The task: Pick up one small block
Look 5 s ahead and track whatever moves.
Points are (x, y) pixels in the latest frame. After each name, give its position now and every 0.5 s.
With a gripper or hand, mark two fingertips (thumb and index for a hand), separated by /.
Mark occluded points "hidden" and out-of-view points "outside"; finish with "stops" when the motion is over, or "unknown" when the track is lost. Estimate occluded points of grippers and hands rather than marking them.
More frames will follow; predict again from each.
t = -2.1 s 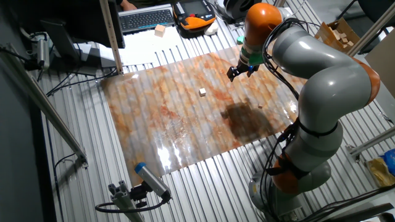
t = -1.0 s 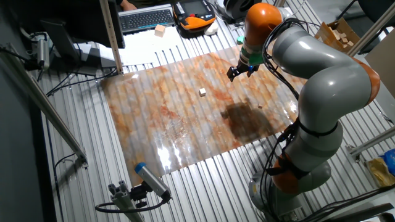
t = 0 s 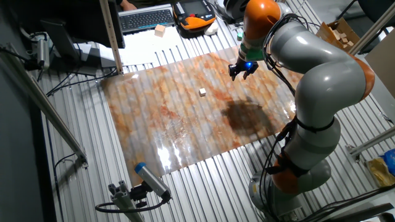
gripper: (232, 79)/(242, 78) (236, 79)/(238, 78) (237, 78)/(237, 78) (235, 77)/(235, 77) (233, 77)/(233, 77) (229, 77)/(229, 77) (227, 77)/(227, 77) (226, 77)/(226, 77) (224, 78)/(224, 78) stops

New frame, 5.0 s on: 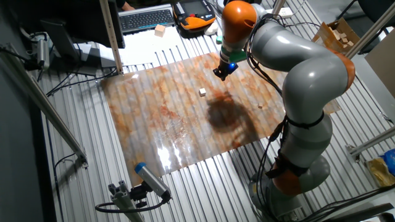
human hand: (135, 9)/(131, 12) (133, 8)/(128, 11) (131, 7)/(125, 11) (128, 2)/(120, 10) (127, 3)/(120, 10) stops

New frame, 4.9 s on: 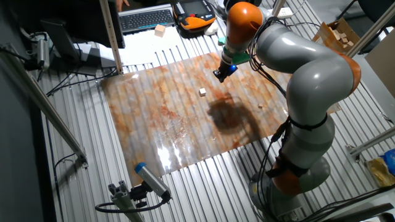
gripper: (220, 81)/(220, 81) (220, 80)/(220, 80) (218, 78)/(218, 78) (215, 76)/(215, 76) (212, 74)/(212, 74) (209, 72)/(209, 72) (208, 72)/(208, 72) (207, 72)/(207, 72) (208, 75)/(208, 75) (207, 80)/(207, 80) (207, 81)/(207, 81)

